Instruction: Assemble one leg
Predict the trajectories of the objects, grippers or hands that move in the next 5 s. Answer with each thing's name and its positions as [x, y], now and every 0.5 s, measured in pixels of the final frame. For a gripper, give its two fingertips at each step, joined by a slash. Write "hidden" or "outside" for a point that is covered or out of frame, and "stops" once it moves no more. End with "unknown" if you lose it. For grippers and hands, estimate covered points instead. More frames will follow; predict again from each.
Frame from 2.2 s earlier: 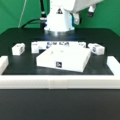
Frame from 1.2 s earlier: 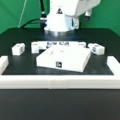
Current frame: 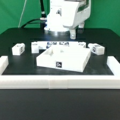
white square tabletop: [65, 57] [65, 57] [65, 57] [64, 58] [64, 58] [63, 59] [68, 61] [74, 63] [81, 66] [88, 67] [90, 67]
robot gripper: [73, 39]/[80, 33] [70, 47]/[76, 42] [67, 53]/[73, 46] [67, 55]/[72, 49] [68, 54]/[71, 50] [69, 53]/[70, 51] [71, 55]/[72, 53] [74, 57]/[75, 55] [77, 60]/[76, 58] [82, 61]/[81, 59] [84, 62]/[83, 59]

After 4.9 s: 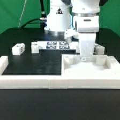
robot gripper: [84, 61]/[83, 59] [84, 64]/[83, 58] [84, 65]/[82, 57] [84, 60]/[83, 52] [84, 52]/[87, 45] [83, 51]/[95, 45] [85, 48]/[105, 43] [88, 47]/[107, 43] [87, 48]/[106, 45] [87, 50]/[105, 46] [87, 52]/[105, 48]

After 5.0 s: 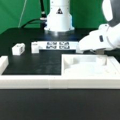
white table leg with tags: [97, 49] [97, 49] [96, 49] [97, 45] [98, 39] [100, 37] [101, 32] [102, 35] [103, 37] [106, 39] [112, 43]
robot gripper: [87, 52]/[105, 48] [89, 52]/[103, 49] [92, 51]/[100, 49] [92, 46]/[101, 45] [94, 40]/[103, 39] [95, 39]/[105, 37] [97, 33]/[106, 31] [97, 34]/[107, 33] [98, 35]/[109, 34] [101, 38]/[112, 36] [106, 42]/[118, 40]

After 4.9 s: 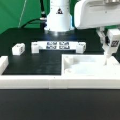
white table leg with tags: [112, 43] [112, 44] [112, 49] [112, 54] [111, 56] [111, 58] [112, 59] [110, 59] stops
robot gripper: [106, 41]/[118, 40] [106, 42]/[117, 41] [106, 47]/[118, 46] [106, 51]/[118, 50] [105, 54]/[117, 52] [105, 56]/[117, 54] [107, 57]/[119, 55] [101, 58]/[119, 55] [100, 56]/[119, 54] [100, 53]/[119, 51] [99, 54]/[119, 49]

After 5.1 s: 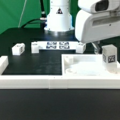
robot gripper: [99, 54]/[119, 49] [105, 54]/[118, 51] [106, 54]/[118, 52] [105, 52]/[119, 54] [105, 51]/[119, 55] [105, 50]/[119, 55] [100, 51]/[119, 56] [98, 55]/[119, 54] [101, 56]/[119, 53] [105, 54]/[119, 54] [104, 53]/[119, 55]

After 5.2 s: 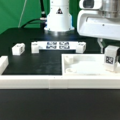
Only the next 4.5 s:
robot gripper: [104, 53]/[118, 55] [106, 52]/[117, 57] [104, 51]/[119, 59] [98, 54]/[119, 58] [98, 56]/[119, 56] [103, 57]/[118, 55] [105, 57]/[118, 56] [105, 56]/[118, 57] [105, 55]/[116, 58] [106, 55]/[115, 60]

